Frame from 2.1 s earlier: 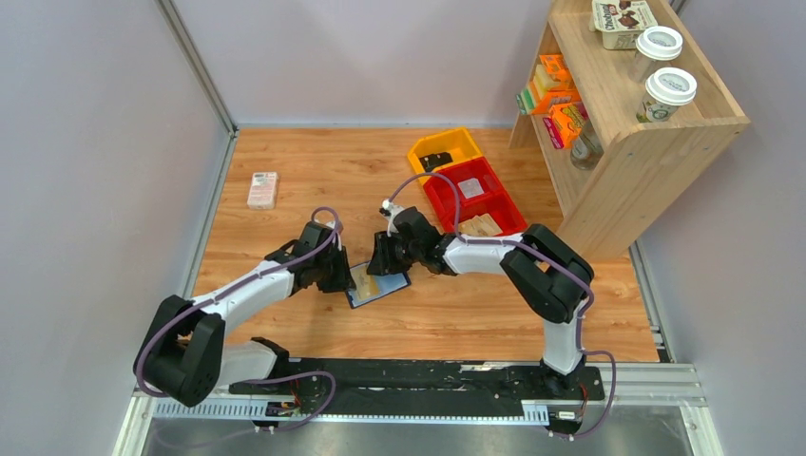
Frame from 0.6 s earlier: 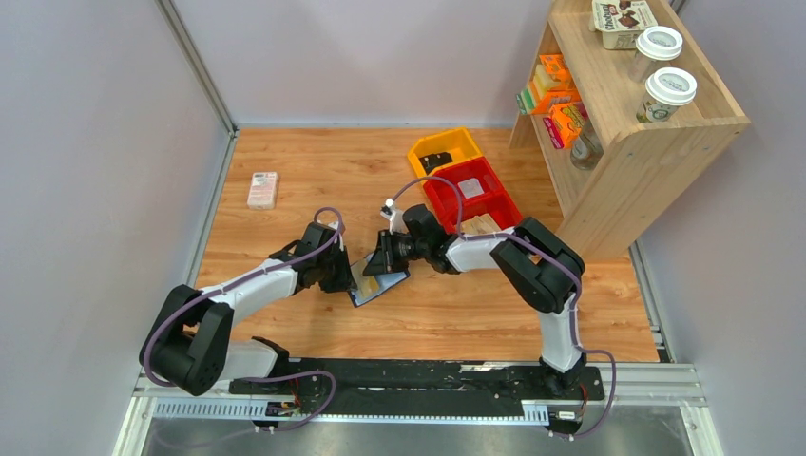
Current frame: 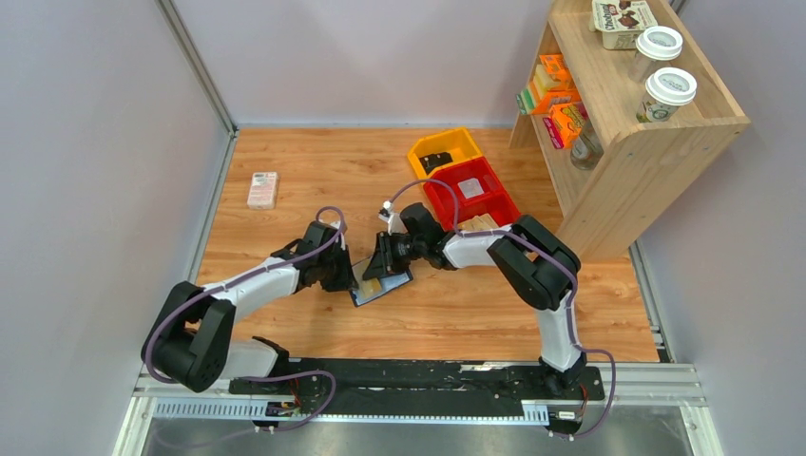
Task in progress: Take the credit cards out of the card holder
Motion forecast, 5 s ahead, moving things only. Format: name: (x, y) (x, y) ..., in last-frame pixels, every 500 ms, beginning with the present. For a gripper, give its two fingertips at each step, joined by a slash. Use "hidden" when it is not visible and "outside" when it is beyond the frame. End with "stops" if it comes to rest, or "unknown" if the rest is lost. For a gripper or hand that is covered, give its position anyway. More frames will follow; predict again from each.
gold credit card: (369, 282) (375, 280) (387, 276) (397, 270) (403, 256) (397, 242) (392, 232) (394, 244) (395, 256) (399, 263) (403, 267)
robot's left gripper: (356, 288)/(358, 287) (359, 286)/(361, 286) (360, 286)/(361, 286) (355, 286)/(360, 286) (344, 262)/(364, 260) (363, 243)/(377, 240) (377, 238)/(378, 237) (380, 235)/(380, 235) (383, 254)/(383, 254) (388, 273)/(388, 273) (384, 262)/(386, 271)
robot's right gripper: (363, 277)/(365, 277) (374, 278)/(376, 278) (385, 273)/(385, 273) (401, 273)/(401, 273) (406, 253)/(406, 253) (396, 237)/(396, 237) (391, 235)/(391, 235) (397, 237)/(403, 235) (417, 249)/(431, 225) (410, 271)/(412, 257) (412, 265)/(412, 265)

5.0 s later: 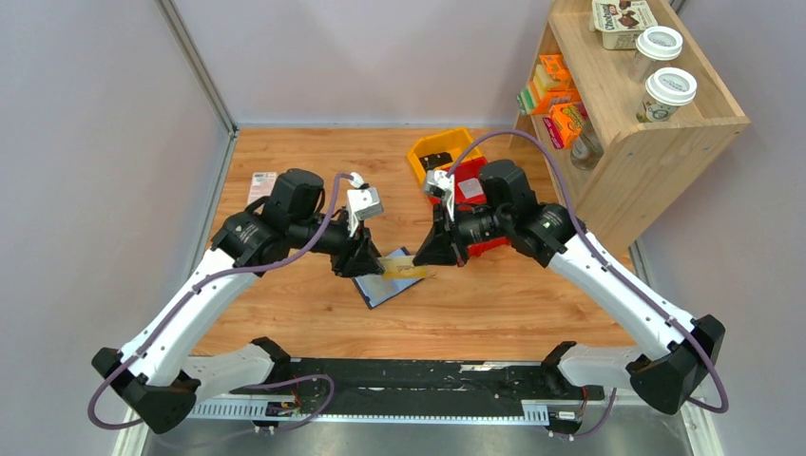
gold credit card: (403, 267) (457, 230) (477, 214) (471, 222) (471, 227) stops
robot's left gripper: (380, 257)/(384, 271) (289, 234)/(320, 242) (258, 240)/(295, 239) (252, 240)/(290, 237) (253, 240)/(294, 237) (264, 241)/(305, 240) (287, 251)/(324, 249) (309, 268)/(341, 263) (330, 273)/(357, 268) (352, 276)/(372, 272) (363, 279)/(374, 277)
robot's right gripper: (414, 261)/(414, 261) (475, 221)/(475, 221) (482, 212)/(482, 212) (477, 222)/(477, 222) (470, 225)/(482, 224) (421, 233)/(450, 222) (373, 291)/(398, 270) (375, 299)/(397, 280) (381, 290)/(389, 284) stops

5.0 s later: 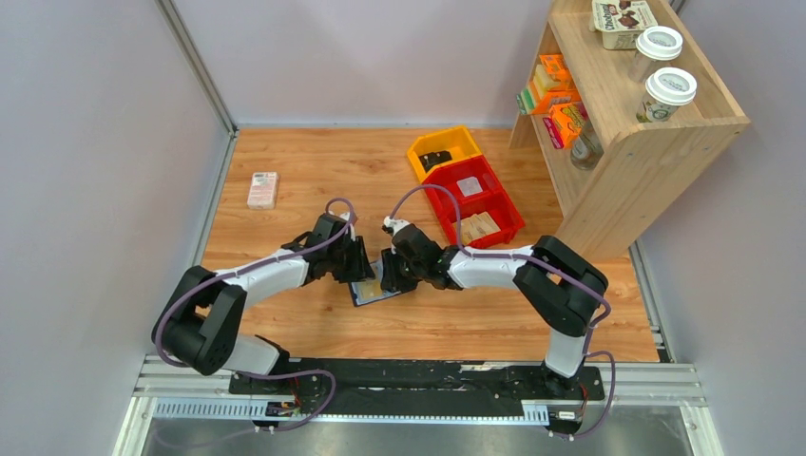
robot's left gripper: (365, 279)/(375, 277) (370, 279)/(379, 277) (367, 280)/(377, 279) (352, 289)/(358, 288) (355, 288)/(358, 288) stops
robot's right gripper: (383, 287)/(388, 285) (423, 274)/(440, 270) (401, 253)/(412, 249) (373, 274)/(380, 271) (367, 279)/(375, 277) (368, 279)/(373, 278) (368, 280)/(371, 279) (363, 283)/(368, 283) (368, 284)/(370, 284) (374, 283)/(374, 283) (384, 279)/(384, 279)

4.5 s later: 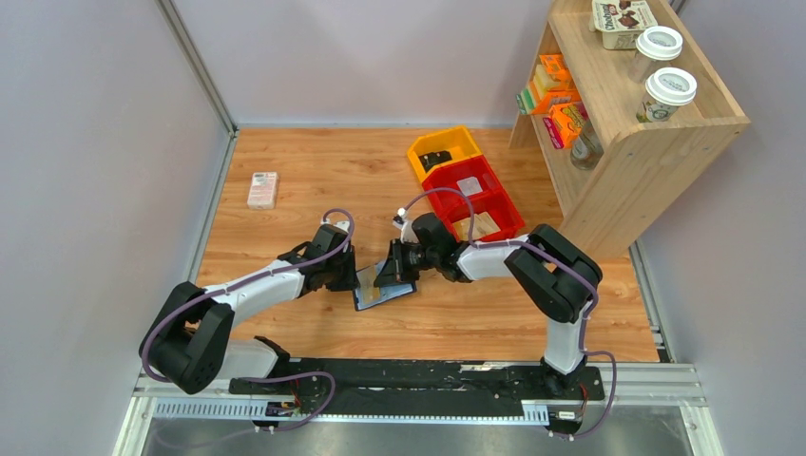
gold credit card: (370, 286) (382, 280) (393, 269) (399, 240) (405, 219) (404, 218) (402, 221) (402, 232) (403, 249) (404, 266) (404, 266)
robot's left gripper: (358, 286)/(359, 286) (358, 286)/(359, 286) (345, 280)/(362, 279) (355, 241)/(378, 242) (380, 235)/(389, 234) (390, 230)/(391, 229) (391, 229)/(391, 229) (390, 231)/(390, 231) (393, 251)/(393, 251) (388, 269)/(388, 269) (378, 251)/(383, 264)
robot's right gripper: (374, 283)/(374, 283) (385, 279)/(385, 279) (398, 269)/(398, 269) (408, 240)/(408, 240) (413, 226)/(413, 226) (411, 224)/(411, 224) (409, 226)/(409, 226) (412, 233)/(431, 218) (419, 255)/(429, 218) (411, 257)/(411, 252) (414, 257)/(414, 257)

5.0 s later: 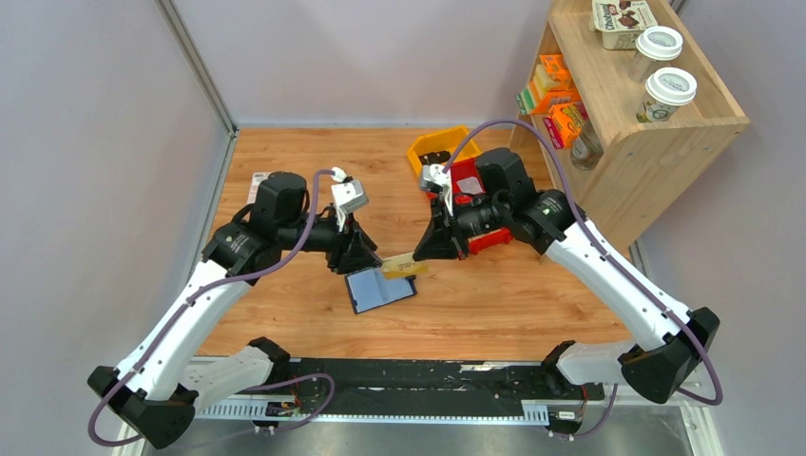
dark card holder with blue sleeves: (380, 286) (380, 286) (380, 286) (380, 286) (380, 286) (380, 286) (383, 283) (387, 279) (391, 274) stops
gold credit card: (404, 266) (458, 226) (472, 221) (471, 227) hidden (474, 228) stops
robot's left gripper: (376, 248)/(382, 263) (293, 225)/(323, 233) (257, 241)/(298, 241) (261, 239)/(302, 239) (266, 239)/(307, 240) (253, 238)/(295, 236) (244, 239)/(287, 235) (245, 240)/(288, 236) (245, 240)/(288, 236) (244, 240)/(287, 236) (233, 249)/(277, 241)
robot's right gripper: (414, 256)/(414, 256) (460, 219)/(460, 219) (477, 216)/(477, 216) (473, 225)/(478, 225) (450, 224)/(483, 222) (372, 275)/(402, 259) (356, 306)/(378, 289) (367, 297)/(375, 292) (377, 288)/(378, 287) (403, 238)/(437, 233) (467, 218)/(507, 220)

